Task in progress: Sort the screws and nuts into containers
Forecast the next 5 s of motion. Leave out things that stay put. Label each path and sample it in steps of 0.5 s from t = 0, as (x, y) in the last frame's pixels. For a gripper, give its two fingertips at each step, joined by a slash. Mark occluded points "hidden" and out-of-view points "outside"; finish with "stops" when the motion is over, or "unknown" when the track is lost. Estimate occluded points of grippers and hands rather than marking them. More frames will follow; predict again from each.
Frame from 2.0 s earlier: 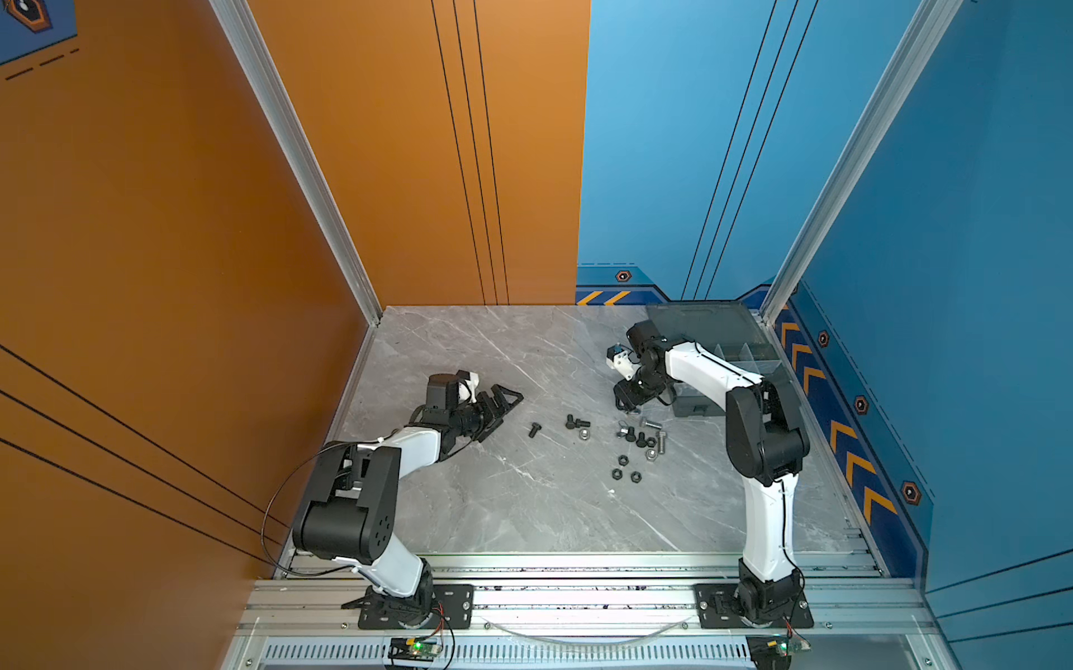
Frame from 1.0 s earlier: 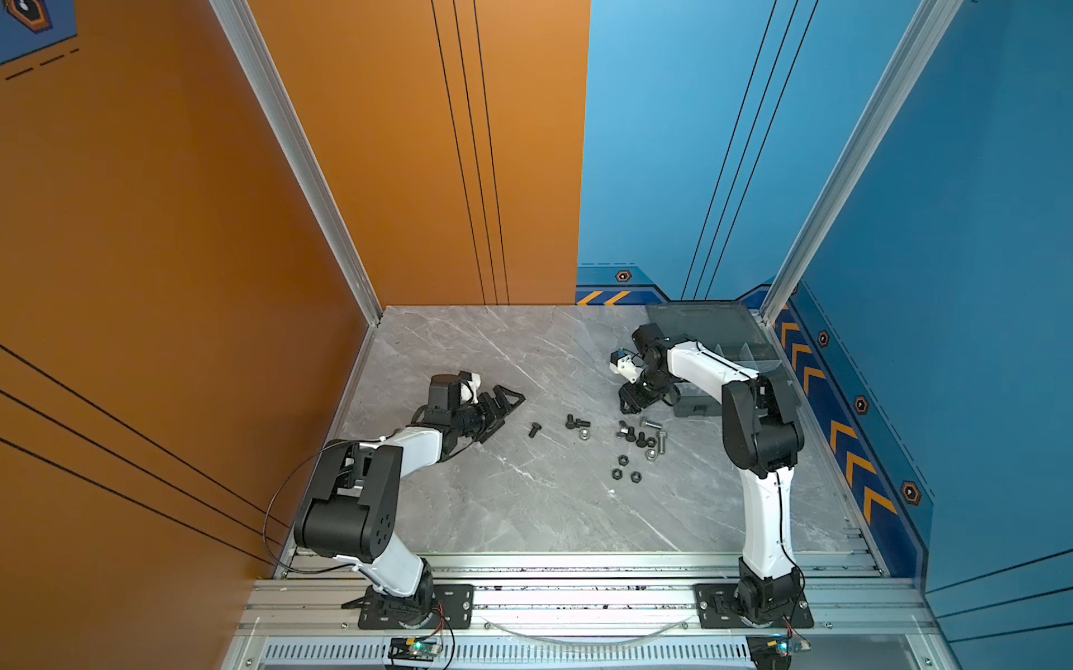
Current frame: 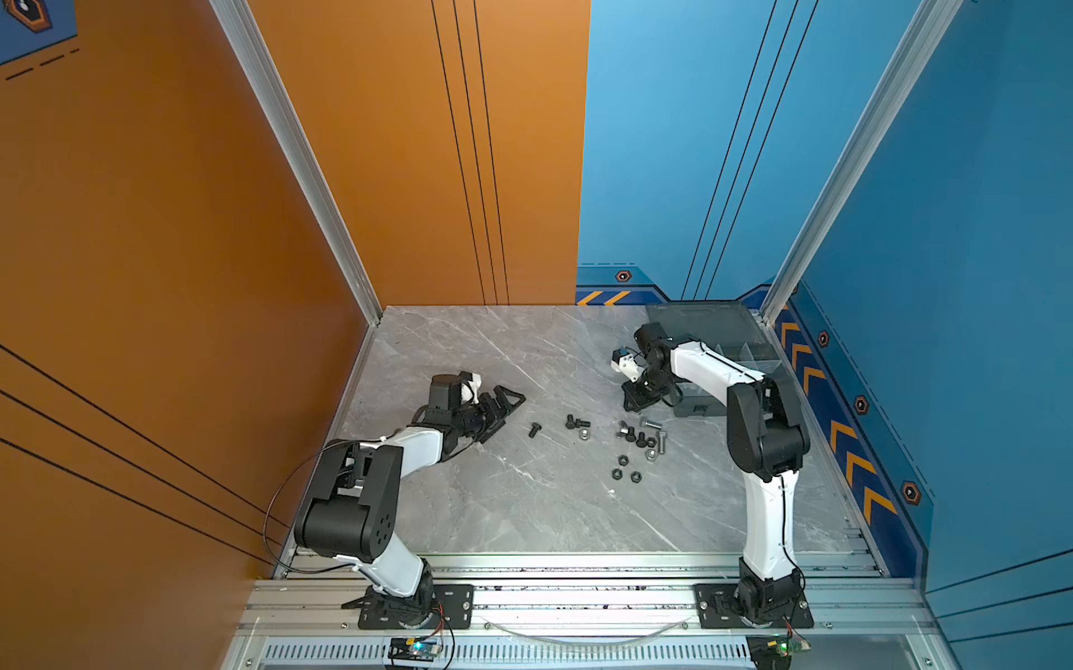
silver wing nut: (632, 409) (661, 386) (680, 374) (681, 378) (681, 379) (681, 380) hidden hidden hidden hidden hidden
robot's right gripper: (627, 408)/(631, 406) (674, 360)/(679, 359) (686, 367)/(691, 366) (685, 371)/(690, 370) (681, 369)/(695, 367) (643, 376)/(660, 372) (606, 414)/(625, 415) (606, 414)/(625, 417) (609, 416)/(628, 420) stops

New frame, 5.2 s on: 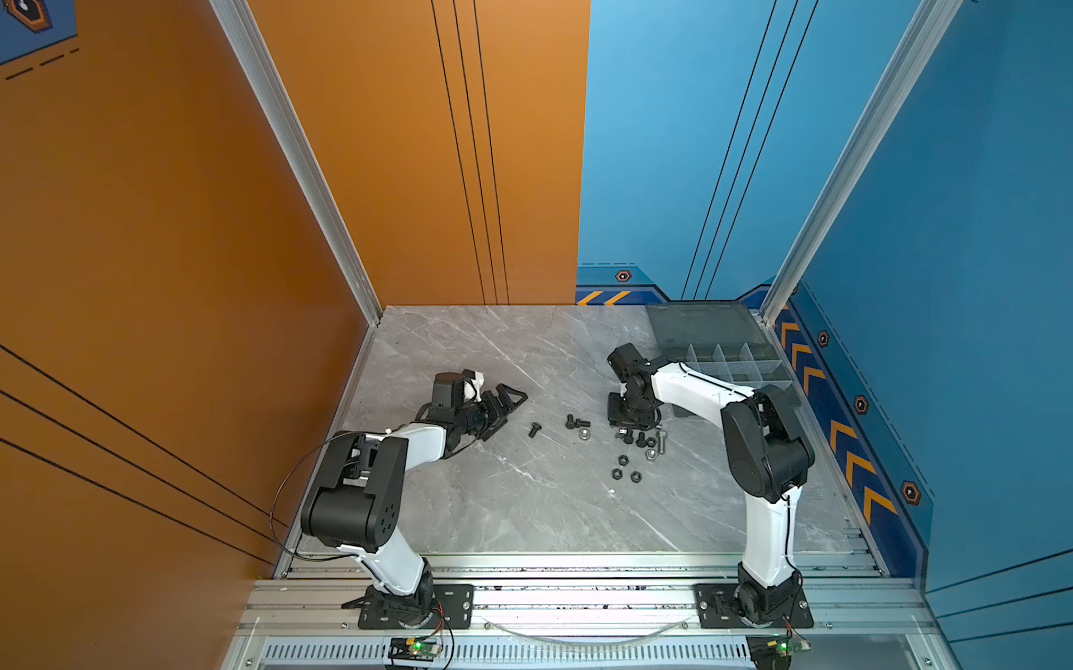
silver wing nut: (624, 429) (628, 422) (645, 403) (667, 382) (683, 375) (689, 371) (686, 376) (687, 377) (687, 377) hidden hidden
robot's right gripper: (612, 425)/(627, 427) (615, 427)/(625, 429) (617, 427)/(623, 427) (664, 376)/(670, 377) (696, 361)/(702, 363) (692, 365)/(698, 366) (687, 372)/(693, 373) (683, 368)/(697, 370) (676, 355)/(692, 360) (639, 396)/(657, 400) (606, 407)/(624, 406)

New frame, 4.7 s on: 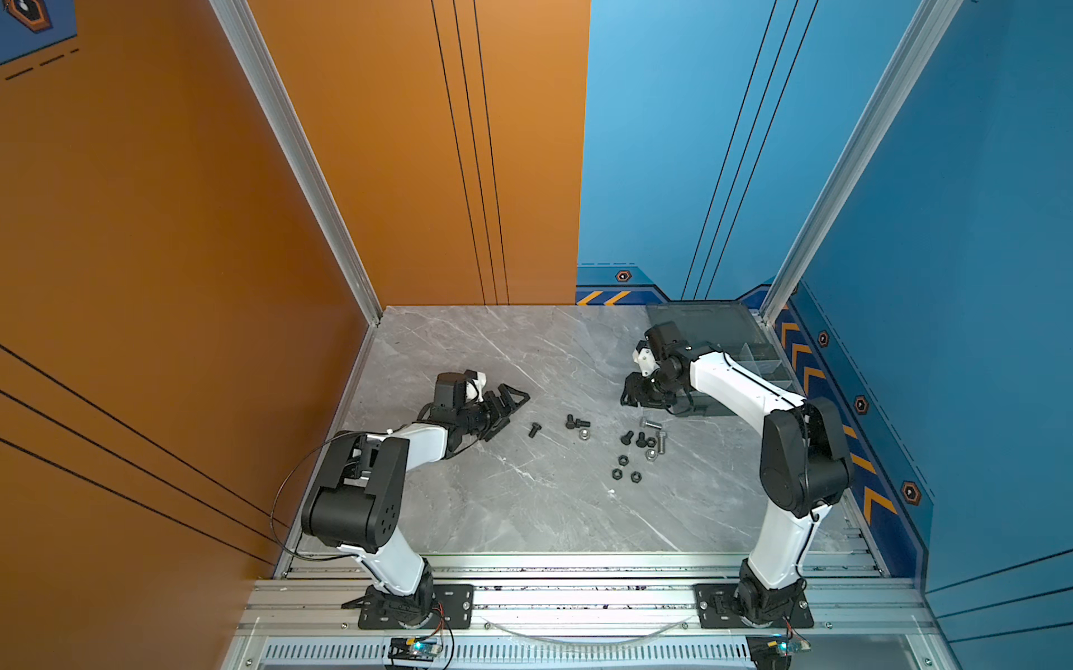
black hex nut: (622, 461) (622, 461) (622, 461) (622, 461) (622, 461) (622, 461) (622, 461) (622, 461) (633, 434) (681, 388) (712, 370)
robot's right gripper: (622, 402)/(641, 404) (607, 412)/(627, 410) (606, 441)/(626, 439) (613, 451)/(633, 450) (615, 455)/(632, 454) (616, 458)/(632, 457) (619, 463)/(632, 462) (621, 463)/(630, 462) (623, 450)/(629, 450) (683, 380)/(689, 382) (715, 362)/(721, 365)

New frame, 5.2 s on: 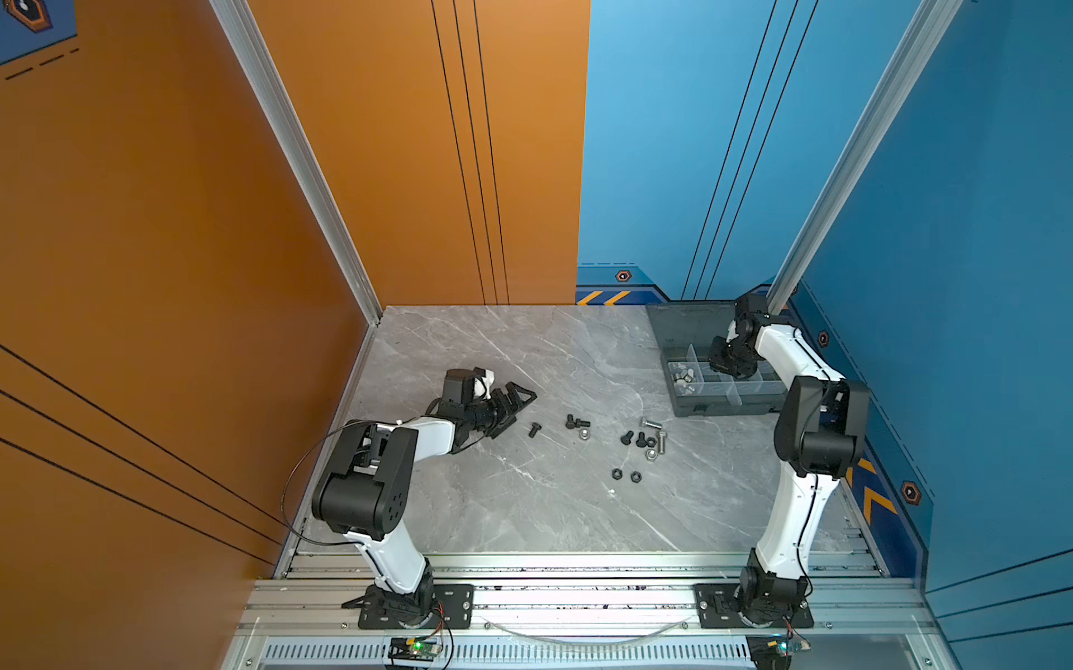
robot's right gripper: (714, 367)/(720, 369) (707, 368)/(722, 374) (698, 373)/(716, 380) (644, 450)/(664, 454) (629, 462)/(650, 465) (627, 470)/(645, 472) stops

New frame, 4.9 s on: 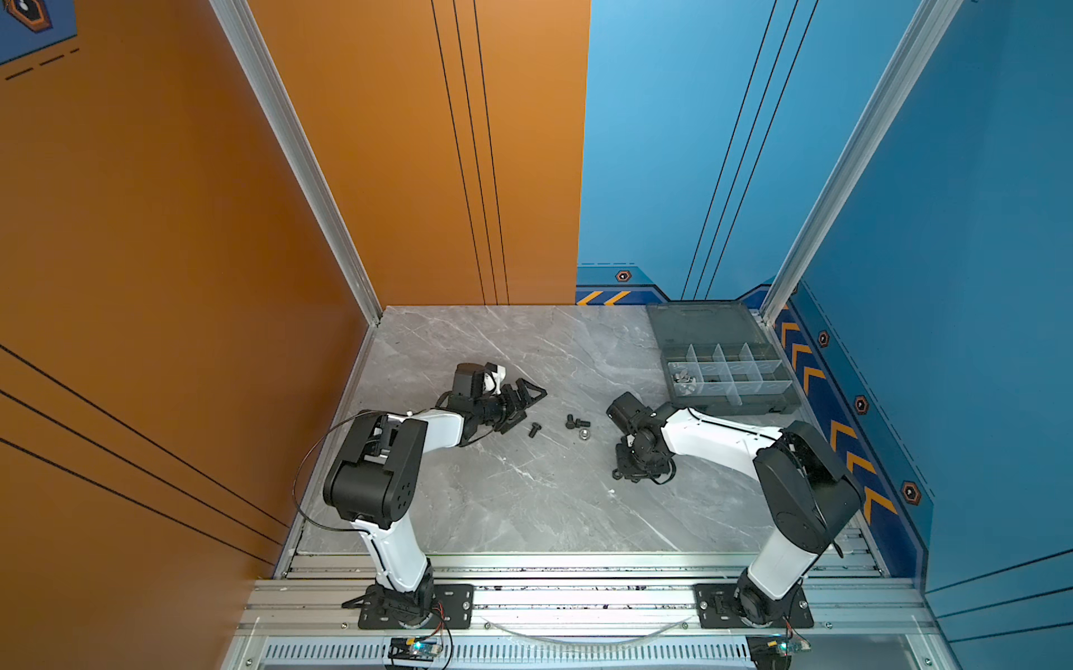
black hex nut: (635, 477) (634, 477) (634, 478) (638, 463) (670, 400) (718, 365) (717, 369) (713, 374) (711, 377) hidden hidden
robot's right gripper: (627, 476)/(639, 475) (628, 477)/(639, 476) (630, 477)/(638, 477) (630, 471)/(638, 471) (667, 389)/(674, 391) (718, 360)/(724, 363) (717, 364)/(723, 367) (715, 355)/(727, 361) (677, 362)/(692, 367) (632, 428)/(648, 431) (615, 455)/(633, 456)

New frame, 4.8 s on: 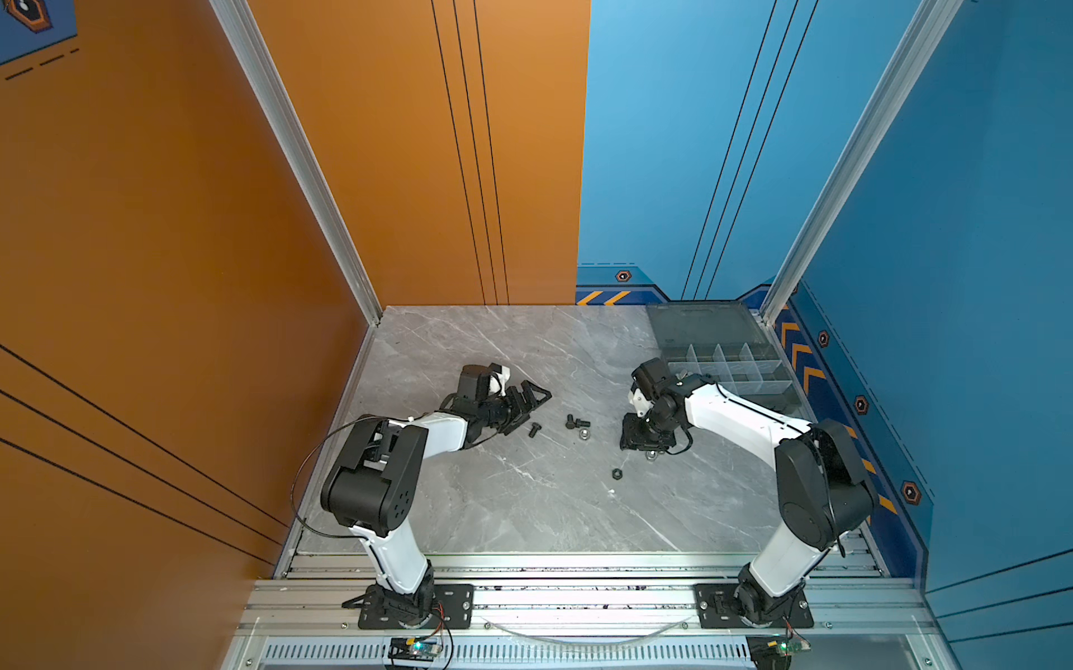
black hex nut: (617, 474) (617, 474) (617, 474) (617, 474) (617, 474) (616, 474) (626, 456) (653, 419) (706, 367) (716, 371) (716, 375)
robot's right gripper: (622, 447)/(639, 448) (611, 463)/(629, 463) (609, 474)/(627, 473) (611, 473)/(624, 472) (609, 478)/(622, 477) (610, 478)/(620, 477) (612, 476)/(619, 476) (649, 413)/(656, 414) (707, 366)/(714, 369) (715, 369)/(722, 372) (713, 367)/(725, 373)

